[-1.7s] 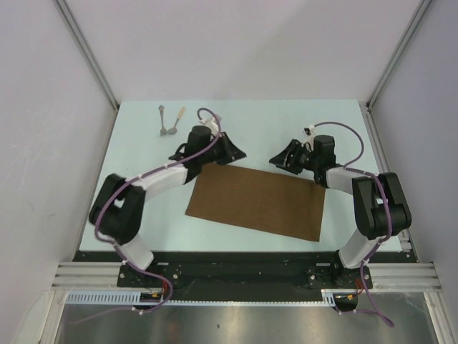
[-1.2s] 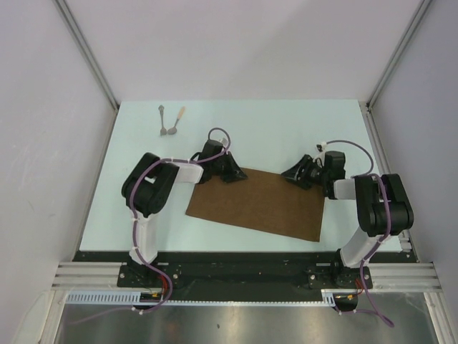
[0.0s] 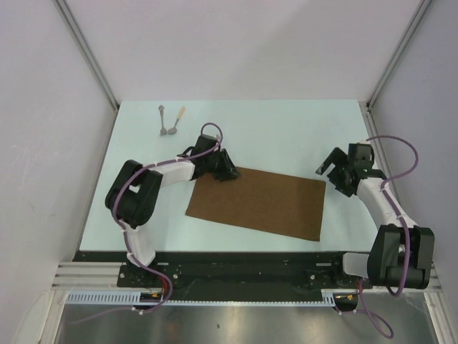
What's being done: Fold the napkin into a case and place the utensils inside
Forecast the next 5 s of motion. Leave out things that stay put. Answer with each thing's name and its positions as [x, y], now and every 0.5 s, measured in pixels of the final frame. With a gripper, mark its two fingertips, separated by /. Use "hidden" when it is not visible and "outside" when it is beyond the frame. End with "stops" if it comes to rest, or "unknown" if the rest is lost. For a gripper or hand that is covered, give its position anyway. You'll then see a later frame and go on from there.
brown cloth napkin: [258, 201] [258, 201] [258, 201] [265, 200] [266, 199] [250, 197] [242, 196] stops
robot's left gripper: [236, 177]/[240, 175] [230, 165]/[235, 164] [228, 171]/[232, 170] [227, 171]/[231, 170] [208, 171]/[222, 169] [171, 167]/[192, 161] [177, 177]/[197, 172] [182, 182]/[201, 177] [183, 182]/[202, 177] [189, 181]/[206, 177] [229, 186]/[234, 185]
robot's right gripper: [319, 173]/[336, 187] [313, 206]/[326, 212] [316, 209]/[319, 210] [333, 205]/[333, 205] [318, 185]/[318, 185] [247, 184]/[247, 184] [223, 182]/[223, 182] [219, 184]/[219, 184] [218, 184]/[218, 185] [215, 179]/[227, 182] [247, 210]/[251, 211]

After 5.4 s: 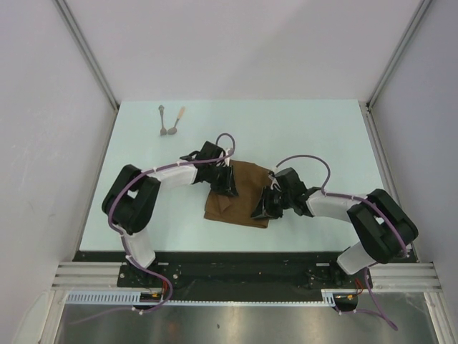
robot's left gripper: [234, 195]/[237, 195] [209, 188]/[218, 189] [201, 195]/[214, 195] [205, 198]/[210, 198] [210, 198]/[211, 198] [205, 199]/[211, 199] [208, 203]/[209, 203] [212, 202]/[212, 202] [211, 209]/[211, 209] [201, 205]/[206, 205] [221, 176]/[221, 176]
robot's right gripper: [252, 216]/[254, 217] [262, 211]/[265, 212] [265, 186]/[269, 188] [265, 189]/[269, 191] [264, 190]/[268, 192] [264, 191]/[268, 193] [257, 203]/[260, 205] [256, 216]/[258, 217] [262, 221]/[264, 222] [264, 217]/[266, 218] [257, 180]/[260, 182]

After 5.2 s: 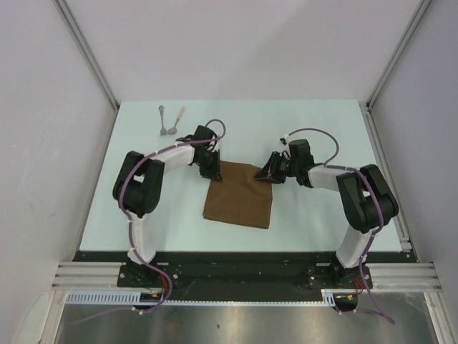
brown cloth napkin: [240, 194] [240, 194] [240, 194] [240, 194] [239, 194] [239, 194] [239, 193] [239, 193] [241, 193] [253, 181] [263, 161]
robot's left gripper: [221, 180]/[221, 180] [218, 176]/[219, 176] [220, 167]/[221, 167] [219, 163]/[222, 163] [223, 163]/[225, 162] [221, 163]/[223, 162] [205, 145]/[221, 141] [206, 179]/[220, 177] [208, 176]/[222, 174] [212, 173]/[226, 171] [222, 178]/[237, 174]
robot's right gripper: [256, 177]/[258, 178] [265, 176]/[267, 177] [264, 172]/[266, 173] [268, 168]/[270, 169] [240, 166]/[242, 167] [263, 159]/[265, 160] [274, 160]/[286, 166] [263, 206]/[274, 210] [263, 221]/[265, 221] [292, 170]/[292, 170] [288, 154]/[304, 161]

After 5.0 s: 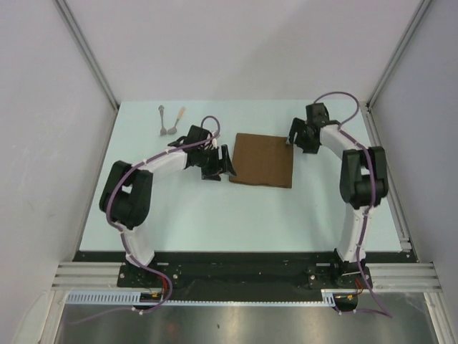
robot's left gripper: [221, 179]/[236, 175] [227, 175]/[237, 172] [239, 184]/[241, 183] [232, 189]/[241, 187] [236, 175]/[242, 173] [241, 171]/[247, 170] stops
robot's right gripper: [287, 147]/[303, 153] [283, 180]/[295, 186] [294, 181]/[302, 186] [296, 177]/[299, 179] [296, 178]/[300, 180] [297, 178]/[301, 181] [298, 177]/[303, 182] [301, 181]/[303, 183] [300, 182]/[301, 184] stops

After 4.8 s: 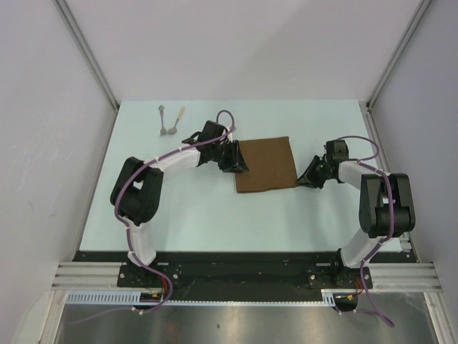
robot's left gripper: [243, 172]/[248, 170] [244, 171]/[249, 169] [244, 170]/[249, 168] [244, 169]/[249, 168] [246, 171]/[251, 169] [252, 175]/[258, 173] [264, 183]/[271, 182] [258, 177]/[263, 176] [239, 185]/[243, 184] stops
robot's right gripper: [297, 182]/[299, 183] [298, 181]/[298, 181] [294, 172]/[294, 172] [295, 181]/[295, 181] [292, 170]/[292, 170] [286, 175]/[286, 175] [290, 180]/[293, 181] [289, 180]/[289, 180] [265, 159]/[265, 159] [248, 150]/[248, 150] [243, 147]/[243, 147]

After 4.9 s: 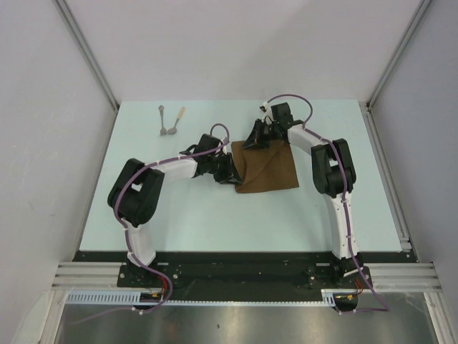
robot's left gripper: [239, 183]/[242, 182] [242, 189]/[244, 189] [239, 189]/[242, 188] [237, 189]/[240, 188] [231, 183]/[236, 181] [245, 163]/[250, 161] [250, 176]/[253, 175] [246, 187]/[247, 187] [246, 173]/[251, 171] [242, 146]/[244, 144] [241, 148]/[241, 147]
robot's right gripper: [243, 148]/[243, 148] [239, 145]/[239, 145] [237, 149]/[238, 150] [236, 149]/[236, 150] [233, 148]/[236, 150] [244, 131]/[250, 136] [265, 142]/[267, 143] [270, 142]/[270, 143] [276, 132]/[277, 134] [262, 128]/[264, 131] [235, 164]/[236, 166]

